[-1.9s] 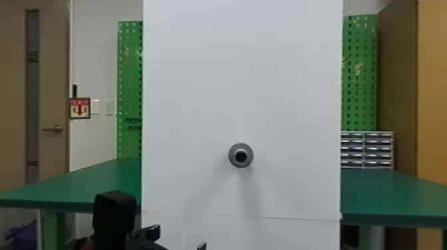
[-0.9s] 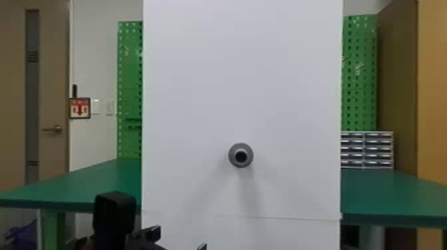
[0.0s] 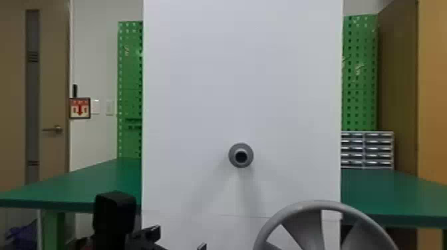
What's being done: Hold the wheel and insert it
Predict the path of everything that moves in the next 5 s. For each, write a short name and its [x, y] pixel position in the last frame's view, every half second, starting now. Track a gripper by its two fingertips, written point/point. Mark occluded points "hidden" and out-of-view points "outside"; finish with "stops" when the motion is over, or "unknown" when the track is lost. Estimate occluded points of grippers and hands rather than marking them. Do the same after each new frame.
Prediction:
gray five-spoke wheel: [324, 249] [323, 227] [322, 203] [321, 184] [321, 171] [321, 168] [313, 166] [304, 164] [291, 162] [273, 158] [257, 158]
robot's left gripper: [169, 227]/[211, 242] [170, 227]/[212, 242] [171, 226]/[212, 242] [172, 227]/[213, 243] [174, 227]/[215, 243] [174, 226]/[216, 242] [175, 226]/[217, 243] [178, 224]/[220, 241] stops
robot's right gripper: outside [394, 232]/[401, 232] [390, 200]/[396, 200] [383, 182]/[389, 182] [384, 169]/[390, 168] [387, 166]/[393, 166] [386, 164]/[392, 165] [375, 166]/[381, 166] [352, 161]/[358, 161] [336, 156]/[341, 156] [317, 155]/[322, 155]

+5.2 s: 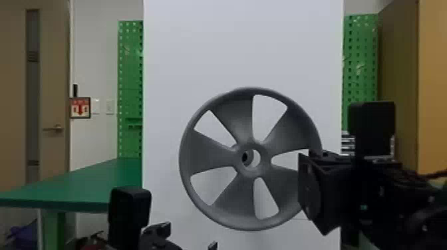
gray five-spoke wheel: [251, 159] [247, 159] [244, 159] stops
robot's right gripper: [313, 155]/[318, 155] [306, 154]/[311, 154] [305, 155]/[310, 155] [305, 156]/[310, 156] [304, 156]/[309, 156] [303, 157]/[308, 156] [302, 159]/[307, 159] [299, 157]/[303, 157] [298, 156]/[302, 156] [297, 155]/[301, 155] [294, 155]/[298, 155]

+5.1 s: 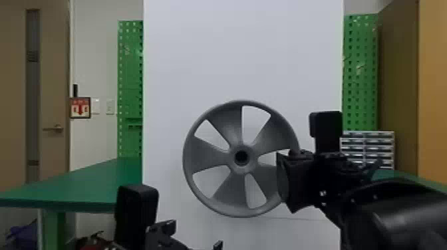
robot's right gripper: [294, 154]/[298, 154] [293, 153]/[297, 152] [294, 151]/[298, 151] [295, 153]/[299, 153] [297, 151]/[302, 151] [300, 153]/[304, 153] [299, 153]/[303, 153] [290, 154]/[312, 154] [281, 158]/[320, 158] [282, 159]/[322, 158] [278, 158]/[318, 159]

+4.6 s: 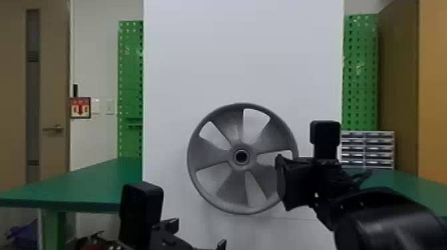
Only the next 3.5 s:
robot's left gripper: [187, 220]/[230, 238] [186, 220]/[229, 238] [184, 220]/[227, 238] [177, 220]/[219, 236] [175, 218]/[217, 234] stops
robot's right gripper: [282, 159]/[322, 158] [278, 158]/[318, 158] [275, 173]/[319, 174] [273, 209]/[319, 209] outside outside outside outside

